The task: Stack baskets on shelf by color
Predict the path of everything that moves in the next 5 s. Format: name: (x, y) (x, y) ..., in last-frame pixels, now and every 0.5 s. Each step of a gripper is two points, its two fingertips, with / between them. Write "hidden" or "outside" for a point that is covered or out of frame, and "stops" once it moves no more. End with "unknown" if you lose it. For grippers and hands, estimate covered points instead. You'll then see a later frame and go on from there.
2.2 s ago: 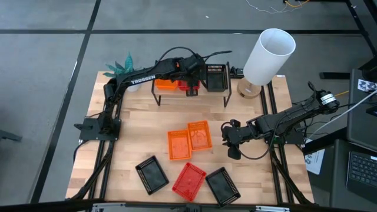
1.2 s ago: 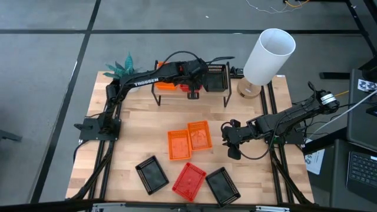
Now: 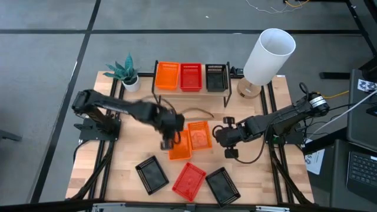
orange basket: (179, 145) (179, 145) (180, 145) (178, 141) (172, 103) (169, 87) (168, 77) (167, 71) (167, 72) (166, 75) (167, 77)
robot's left gripper: (176, 133)/(175, 137) (180, 154)/(179, 158) (177, 158)/(177, 162) (172, 156)/(172, 156) (168, 121)/(168, 121) (161, 81)/(161, 81) (161, 83)/(161, 83) (160, 85)/(160, 85) (161, 84)/(161, 84) (161, 81)/(161, 85) (162, 79)/(162, 84)
robot's right gripper: (221, 142)/(221, 138) (235, 136)/(235, 132) (238, 134)/(238, 130) (238, 134)/(238, 130) (237, 134)/(237, 130) (234, 135)/(234, 131) stops

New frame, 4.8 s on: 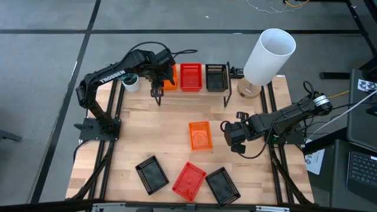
robot's left gripper: (162, 80)/(162, 84) (163, 82)/(163, 87) (164, 82)/(164, 87) (167, 75)/(167, 80) (167, 81)/(167, 86) (158, 81)/(159, 85) (163, 77)/(163, 82) (159, 99)/(160, 104) (158, 118)/(158, 123) (158, 121)/(158, 125) (162, 122)/(162, 127)
robot's right gripper: (233, 135)/(234, 131) (233, 135)/(234, 132) (233, 135)/(234, 132) (233, 135)/(234, 132) (232, 135)/(233, 132) (232, 135)/(233, 132) (232, 136)/(232, 132) (216, 142)/(216, 138) (228, 159)/(228, 156) (231, 203)/(229, 199) (232, 203)/(231, 199)

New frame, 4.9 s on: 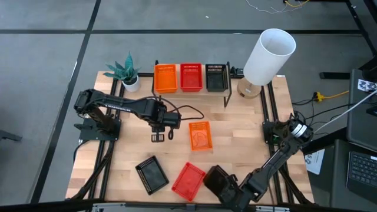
black basket: (221, 184) (219, 185) (220, 184) (223, 179) (217, 149) (217, 95) (219, 61) (216, 74) stops
robot's left gripper: (161, 122)/(161, 126) (162, 123)/(162, 127) (162, 123)/(162, 127) (164, 123)/(164, 127) (154, 119)/(154, 123) (147, 117)/(147, 121) (153, 122)/(153, 126) stops
robot's right gripper: (233, 203)/(231, 199) (230, 204)/(228, 199) (236, 195)/(234, 191) (236, 191)/(235, 190) (237, 170)/(237, 170) (218, 111)/(218, 111) (223, 79)/(223, 79) (223, 87)/(223, 86) (223, 87)/(223, 84) (224, 95)/(225, 91) (221, 125)/(221, 121)

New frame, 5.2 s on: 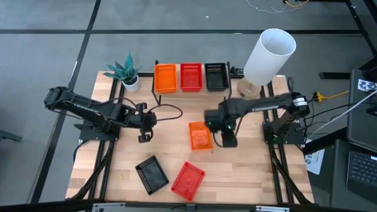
orange basket: (200, 135) (193, 133) (181, 129) (181, 130) (178, 125) (169, 96) (162, 73) (165, 72) (166, 73) (165, 77) (165, 78)
robot's left gripper: (154, 121)/(154, 126) (155, 122)/(155, 127) (167, 128)/(167, 132) (177, 138)/(176, 144) (178, 146)/(178, 146) (176, 131)/(176, 131) (161, 88)/(161, 88) (162, 86)/(162, 86) (163, 85)/(164, 85) (165, 94)/(166, 98) (148, 153)/(148, 156)
robot's right gripper: (226, 138)/(225, 134) (209, 142)/(209, 138) (203, 136)/(203, 132) (230, 140)/(231, 136) (232, 143)/(233, 138) (233, 143)/(233, 139) (232, 141)/(232, 137) stops

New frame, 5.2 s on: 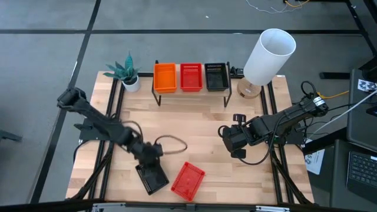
black basket: (152, 175) (163, 163) (174, 150) (184, 138) (184, 138) (186, 137) (193, 129) (203, 111) (213, 86) (217, 74) (217, 73)
robot's left gripper: (156, 167)/(157, 171) (177, 144)/(178, 148) (190, 139)/(190, 143) (143, 130)/(143, 134) (138, 118)/(138, 122) (138, 117)/(139, 121) (138, 116)/(139, 120) (139, 114)/(140, 118) stops
robot's right gripper: (231, 139)/(231, 134) (231, 139)/(231, 134) (230, 139)/(230, 135) (203, 148)/(202, 144) (190, 154)/(189, 150) (191, 151)/(190, 149) (197, 146)/(197, 146) (207, 130)/(207, 130) (217, 95)/(217, 95) (222, 90)/(222, 90) (223, 87)/(223, 87)

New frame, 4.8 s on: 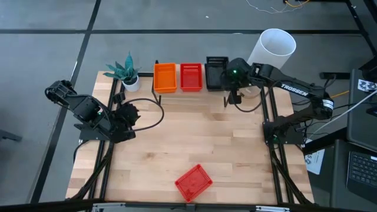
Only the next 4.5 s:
red basket: (193, 183) (193, 183) (193, 183) (193, 183) (193, 183) (193, 183) (193, 183) (193, 183) (194, 177) (196, 151)
robot's left gripper: (140, 112)/(141, 116) (140, 112)/(141, 116) (140, 112)/(141, 116) (140, 111)/(141, 116) (140, 111)/(141, 116) (140, 110)/(141, 114) (141, 110)/(142, 114) (141, 110)/(142, 114) (145, 113)/(146, 118) (148, 117)/(149, 121)
robot's right gripper: (222, 86)/(222, 86) (223, 87)/(223, 86) (223, 88)/(223, 84) (221, 89)/(221, 83) (221, 87)/(221, 81) (218, 97)/(219, 91) (221, 143)/(220, 137) (204, 174)/(201, 167) (202, 183)/(200, 177) (200, 148)/(197, 142)

